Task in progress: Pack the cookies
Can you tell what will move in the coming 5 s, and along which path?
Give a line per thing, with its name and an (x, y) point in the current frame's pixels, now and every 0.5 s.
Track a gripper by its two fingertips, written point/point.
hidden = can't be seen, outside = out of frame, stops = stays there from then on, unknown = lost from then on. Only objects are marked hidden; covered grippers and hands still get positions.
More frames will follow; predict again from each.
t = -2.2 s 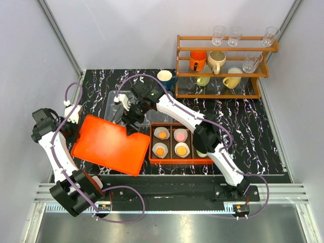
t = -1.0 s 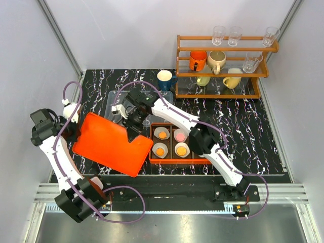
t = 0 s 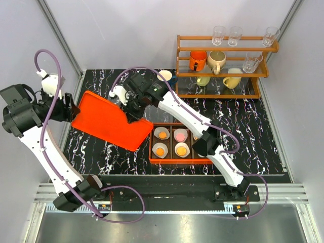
orange box lid: (112, 120) (121, 97) (134, 84) (135, 81) (136, 87) (133, 90) (133, 89) (129, 91) (127, 94) (128, 94) (131, 95)
robot's left gripper: (68, 106)/(79, 109) (67, 90)/(78, 92) (77, 92)/(85, 91) (90, 89)/(95, 84) (92, 87)/(95, 80) (93, 89)/(96, 82) (91, 91)/(95, 83) (101, 98)/(103, 89) (106, 92)/(106, 86) (106, 91)/(106, 85) (109, 95)/(109, 90)
robot's right gripper: (129, 122)/(130, 120) (139, 94)/(140, 93) (152, 89)/(152, 88) (151, 81)/(151, 80) (149, 92)/(149, 91) (146, 94)/(146, 94) (147, 93)/(147, 92) (144, 94)/(144, 93) (141, 98)/(141, 98) (143, 99)/(143, 98) (148, 97)/(148, 97)

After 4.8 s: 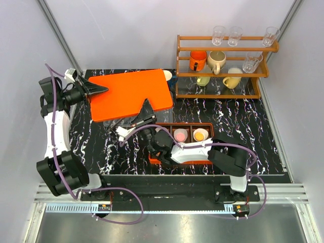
orange box lid: (131, 95) (132, 95) (131, 95) (128, 97) (128, 96) (128, 95) (129, 96) (136, 101) (154, 105) (172, 111) (186, 118)
robot's left gripper: (108, 94)/(108, 88) (109, 94)/(109, 93) (109, 93)/(109, 92) (108, 91)/(108, 90) (107, 89)/(107, 87) (109, 89)/(109, 88) (107, 87)/(107, 86) (117, 94)/(117, 93) (134, 96)/(134, 95) (153, 101)/(153, 100) (169, 107)/(169, 106)
robot's right gripper: (146, 99)/(146, 98) (150, 98)/(150, 97) (150, 101)/(150, 98) (152, 111)/(150, 104) (150, 118)/(150, 110) (159, 112)/(169, 100) (163, 120)/(172, 106) (185, 89)/(204, 78) (207, 96)/(221, 94) (206, 102)/(217, 102) (213, 101)/(224, 102)

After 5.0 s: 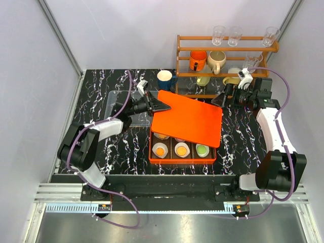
orange box lid: (187, 119) (188, 124) (187, 126) (188, 128) (189, 130) (190, 134) (189, 137) (188, 137) (188, 137) (185, 136) (184, 137)
robot's left gripper: (170, 107)/(170, 107) (173, 114)/(173, 113) (171, 117)/(171, 116) (170, 122)/(171, 121) (170, 125)/(171, 124) (172, 129)/(172, 128) (170, 130)/(171, 130) (169, 131)/(170, 130) (169, 131)/(169, 130) (166, 130)/(167, 129) (158, 134)/(163, 130)
robot's right gripper: (213, 101)/(224, 103) (214, 107)/(225, 109) (214, 117)/(226, 119) (213, 123)/(224, 126) (212, 125)/(222, 128) (211, 126)/(221, 130) (210, 127)/(220, 131) (207, 129)/(218, 132) (207, 130)/(217, 133) (206, 129)/(216, 131) (205, 129)/(215, 131)

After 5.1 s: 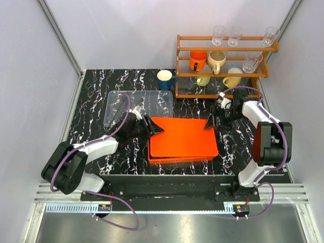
robot's left gripper: (158, 134)/(163, 130) (154, 134)/(161, 130) (151, 131)/(158, 127) (147, 129)/(154, 125) (146, 129)/(153, 125) (145, 132)/(152, 129) (145, 134)/(152, 131) (147, 133)/(153, 130) (149, 132)/(153, 130) (151, 129)/(154, 128) (148, 132)/(154, 129)

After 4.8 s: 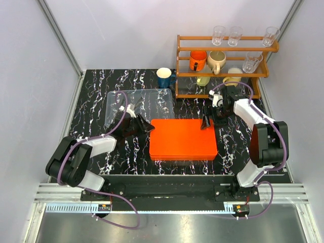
orange box lid: (183, 138) (183, 138) (183, 138) (183, 138) (183, 138) (186, 138) (189, 138) stops
orange cookie box with compartments: (183, 141) (183, 141) (183, 141) (183, 141) (183, 141) (186, 141) (189, 141) stops
robot's left gripper: (150, 129)/(154, 127) (145, 133)/(154, 130) (150, 132)/(160, 130) (149, 143)/(159, 142) (148, 149)/(157, 149) (153, 147)/(157, 147) (157, 146)/(159, 146) (152, 144)/(159, 145) (151, 148)/(159, 149) (155, 152)/(163, 153) (157, 155)/(164, 156)
robot's right gripper: (202, 129)/(213, 128) (202, 127)/(214, 126) (204, 125)/(217, 122) (203, 130)/(215, 124) (203, 133)/(216, 127) (203, 134)/(216, 128) (204, 135)/(216, 129) (202, 138)/(214, 131) (201, 140)/(213, 132) (197, 137)/(208, 128) (197, 137)/(208, 128)

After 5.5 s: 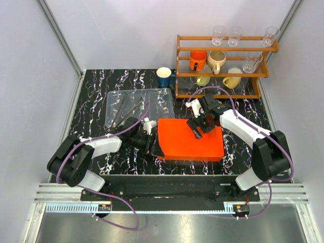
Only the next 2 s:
robot's left gripper: (157, 154)/(164, 155) (154, 142)/(161, 145) (141, 118)/(152, 124) (111, 97)/(128, 101) (101, 88)/(119, 89)
robot's right gripper: (197, 137)/(208, 128) (200, 135)/(212, 125) (212, 116)/(228, 108) (227, 98)/(245, 96) (232, 86)/(251, 86)

